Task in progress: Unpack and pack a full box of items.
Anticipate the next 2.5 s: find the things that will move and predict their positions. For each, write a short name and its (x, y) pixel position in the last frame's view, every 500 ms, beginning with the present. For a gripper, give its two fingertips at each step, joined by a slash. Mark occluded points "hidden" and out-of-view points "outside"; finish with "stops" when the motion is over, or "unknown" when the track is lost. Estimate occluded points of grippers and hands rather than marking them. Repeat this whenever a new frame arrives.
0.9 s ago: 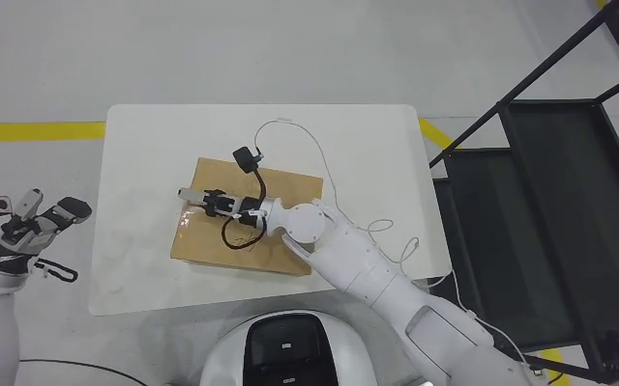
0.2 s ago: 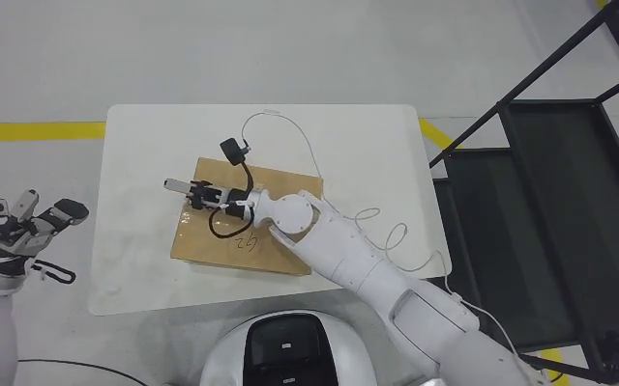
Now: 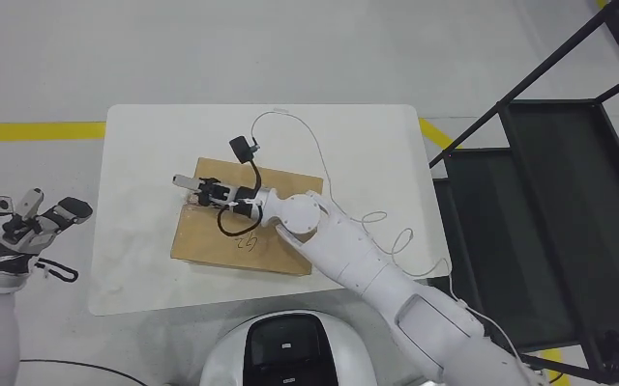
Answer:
robot's left gripper: (86, 199)/(34, 192) (92, 197)/(41, 191) (100, 195)/(51, 189) (108, 195)/(63, 188) (118, 194)/(77, 186) (128, 190)/(89, 184)
robot's right gripper: (175, 178)/(199, 190) (195, 189)/(217, 200) (225, 190)/(242, 203) (250, 193)/(263, 207) (277, 197)/(286, 210) (324, 190)/(322, 204)

